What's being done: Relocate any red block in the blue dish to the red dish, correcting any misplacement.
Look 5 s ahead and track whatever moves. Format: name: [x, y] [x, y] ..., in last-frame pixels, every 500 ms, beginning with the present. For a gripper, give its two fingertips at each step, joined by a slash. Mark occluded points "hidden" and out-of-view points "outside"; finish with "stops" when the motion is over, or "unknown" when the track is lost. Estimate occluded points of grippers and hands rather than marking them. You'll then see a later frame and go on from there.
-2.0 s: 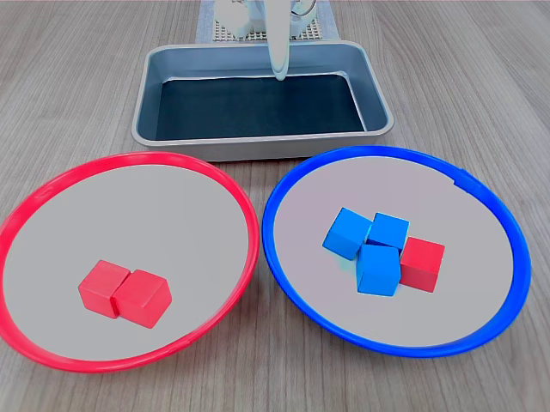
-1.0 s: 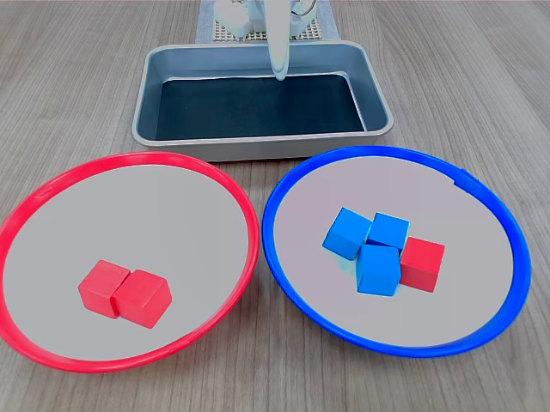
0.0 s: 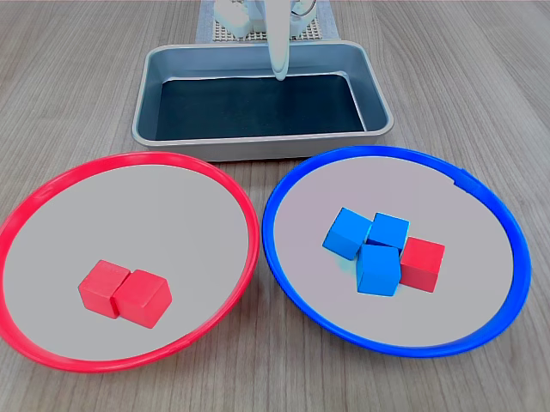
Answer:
red cube: [422, 264] [422, 264] [422, 264] [422, 264] [422, 264] [422, 264] [422, 264] [421, 266] [420, 270] [422, 273] [419, 278]
white robot gripper: [278, 73]/[280, 80] [278, 73]/[280, 80] outside [325, 120]/[325, 113] [368, 158]/[367, 149] [409, 220]/[413, 203] [417, 255]/[426, 230] [419, 273]/[430, 239] [409, 288]/[426, 243] [403, 297]/[427, 246] [391, 303]/[418, 251]

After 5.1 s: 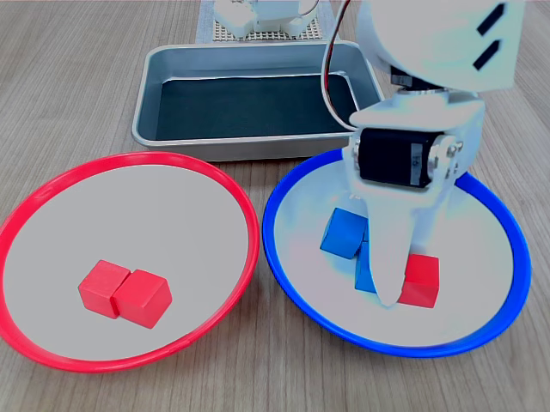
red cube: [418, 280] [418, 284] [424, 274] [416, 240] [360, 183] [251, 169] [157, 167] [136, 210] [144, 246] [149, 257] [149, 257]
white robot gripper: [388, 304]/[416, 252] [413, 309]/[436, 257] [418, 303]/[442, 256] [411, 268]/[433, 224] [361, 210]/[373, 172] [255, 196]/[263, 162] [161, 192]/[167, 161] [134, 234]/[149, 196] [138, 270]/[157, 224] [161, 231]/[175, 194] [205, 111]/[212, 109]

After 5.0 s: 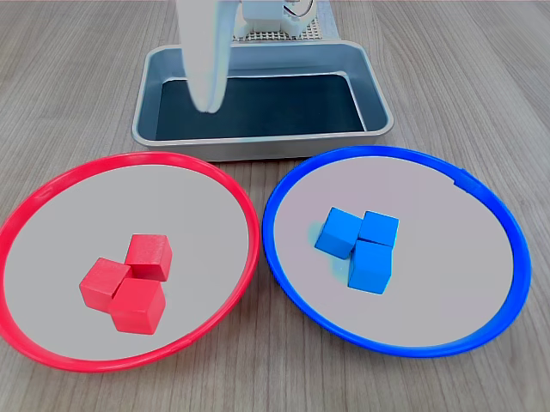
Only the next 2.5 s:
white robot gripper: [205, 111]/[212, 109] [256, 62]/[260, 70] [267, 55]/[271, 63] [272, 73]/[275, 80] stops

